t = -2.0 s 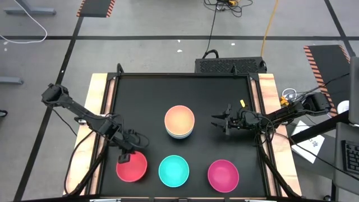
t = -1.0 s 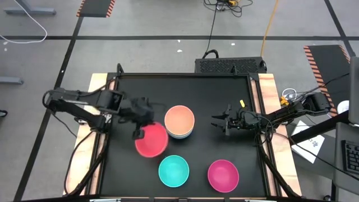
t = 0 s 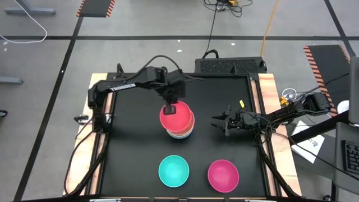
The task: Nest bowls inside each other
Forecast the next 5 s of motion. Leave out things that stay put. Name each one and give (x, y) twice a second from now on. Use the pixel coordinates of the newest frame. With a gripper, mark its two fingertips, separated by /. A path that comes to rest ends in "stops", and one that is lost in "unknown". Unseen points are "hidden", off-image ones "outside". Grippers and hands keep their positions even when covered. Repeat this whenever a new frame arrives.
red bowl: (176, 116) (179, 125) stops
left gripper: (176, 104)/(177, 102) (180, 112)/(181, 110) (178, 111)/(181, 108) (177, 110)/(180, 106) (162, 116)/(168, 114) (156, 132)/(162, 122) (151, 123)/(152, 114) (149, 125)/(150, 116) stops

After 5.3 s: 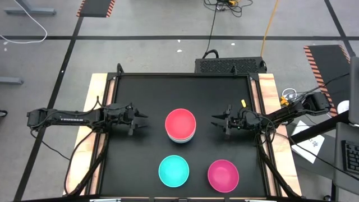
right gripper: (211, 122)/(211, 116) (211, 122)/(211, 116) (211, 122)/(211, 116) (207, 124)/(208, 116) (214, 126)/(214, 119) (222, 141)/(220, 135) (231, 160)/(225, 156) stops

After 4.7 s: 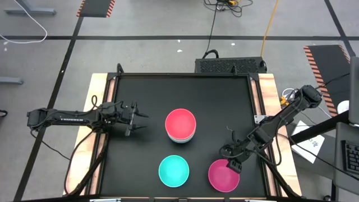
magenta bowl: (224, 176) (224, 176) (224, 176) (221, 169) (218, 163) (213, 147) (209, 127) (201, 118) (192, 117) (184, 119) (182, 120)
right gripper: (229, 162)/(225, 158) (229, 161)/(224, 157) (225, 163)/(224, 160) (223, 158)/(222, 155) (220, 152)/(219, 150) (216, 134)/(215, 132) (212, 114)/(212, 112) (204, 104)/(204, 102) (194, 103)/(194, 100) (186, 105)/(186, 102) (182, 106)/(182, 103)

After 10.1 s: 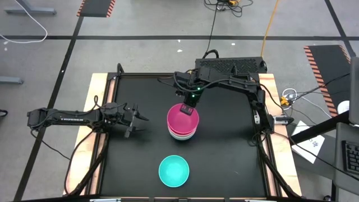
left gripper: (145, 130)/(149, 120) (145, 130)/(149, 120) (145, 130)/(149, 121) (145, 130)/(149, 121) (144, 131)/(148, 122) (142, 132)/(148, 122) (143, 132)/(149, 123) (144, 130)/(149, 121) (151, 135)/(155, 125) (155, 139)/(161, 130) (152, 152)/(158, 143)
right gripper: (186, 105)/(183, 102) (186, 104)/(180, 101) (187, 101)/(181, 97) (192, 100)/(186, 95) (201, 103)/(198, 98) (210, 107)/(210, 102) (221, 110)/(222, 105) (224, 117)/(224, 112) stops

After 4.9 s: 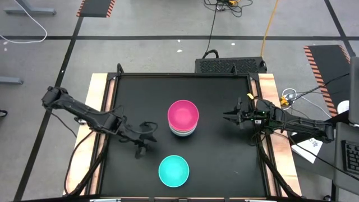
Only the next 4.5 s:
teal bowl: (174, 171) (174, 171) (174, 171) (174, 171) (173, 169) (172, 167) (172, 167) (171, 170) (170, 173) (168, 176)
left gripper: (151, 149)/(157, 141) (156, 160)/(161, 152) (162, 163)/(169, 155) (167, 163)/(172, 154) (168, 162)/(174, 154) (168, 160)/(174, 153) (168, 159)/(174, 153) (168, 161)/(173, 155) (167, 162)/(171, 158) (167, 163)/(170, 161)

